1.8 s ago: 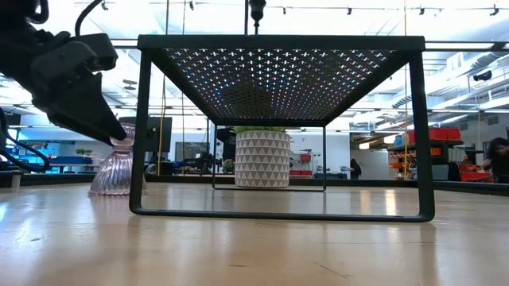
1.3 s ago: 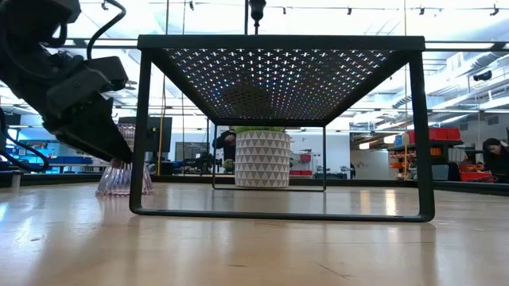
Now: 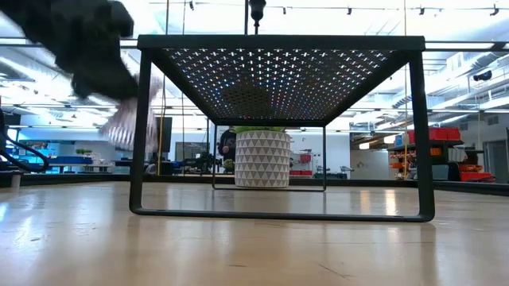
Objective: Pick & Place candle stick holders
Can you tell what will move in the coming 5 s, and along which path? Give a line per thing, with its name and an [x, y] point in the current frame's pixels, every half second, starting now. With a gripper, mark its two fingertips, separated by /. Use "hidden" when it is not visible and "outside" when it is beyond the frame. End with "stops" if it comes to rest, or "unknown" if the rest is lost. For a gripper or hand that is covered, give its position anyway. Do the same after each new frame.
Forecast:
robot's left gripper: [143, 106]/[144, 100] outside outside outside outside outside outside outside outside stops
robot's right gripper: outside outside outside outside outside outside outside outside outside outside [298, 27]/[301, 38]

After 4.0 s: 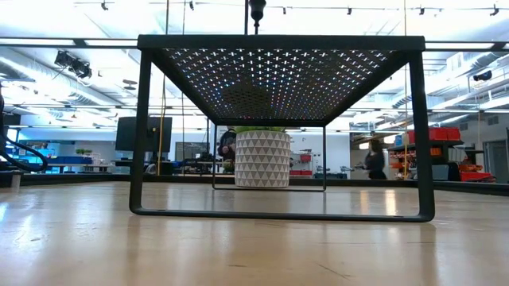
robot's right gripper: outside outside [298, 27]/[301, 38] [292, 44]/[295, 54] [294, 33]/[300, 56] [316, 17]/[318, 34] outside outside outside outside outside

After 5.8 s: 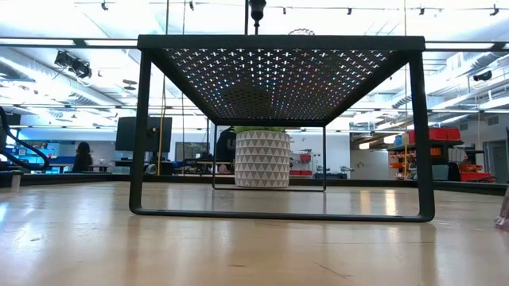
pink ribbed glass candle holder: [507, 207] [507, 207] [507, 207] [507, 207] [507, 207] hidden hidden hidden [334, 6] [334, 6] [340, 9]
robot's right gripper: outside outside outside outside outside/[482, 158] outside/[482, 151] outside outside outside stops

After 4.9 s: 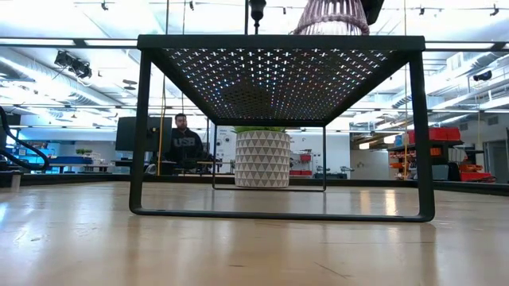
pink ribbed glass candle holder: [333, 6] [344, 17] [337, 24] stops
black metal candlestick holder: hidden hidden hidden hidden hidden hidden [5, 151] hidden [217, 5] [235, 14] [235, 22]
robot's right gripper: outside outside/[293, 4] outside outside outside outside outside outside outside stops

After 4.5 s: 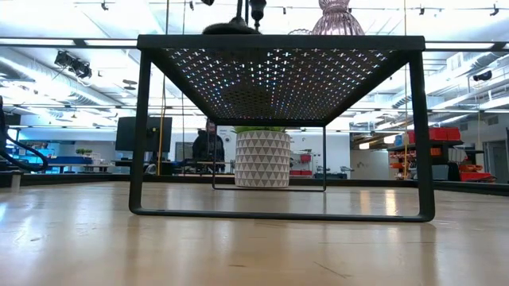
black metal candlestick holder: [235, 14] [235, 22] [234, 29] [231, 30] stops
robot's left gripper: outside outside outside outside outside [134, 8]/[131, 1] [108, 84]/[105, 78] [101, 104]/[92, 97] [67, 106]/[43, 93] [121, 63]/[113, 43] [137, 76]/[136, 60]
robot's right gripper: outside outside outside outside outside outside [398, 47]/[398, 60] [404, 76]/[402, 90] [433, 63]/[420, 82] [406, 94]/[402, 107] [397, 66]/[395, 80]

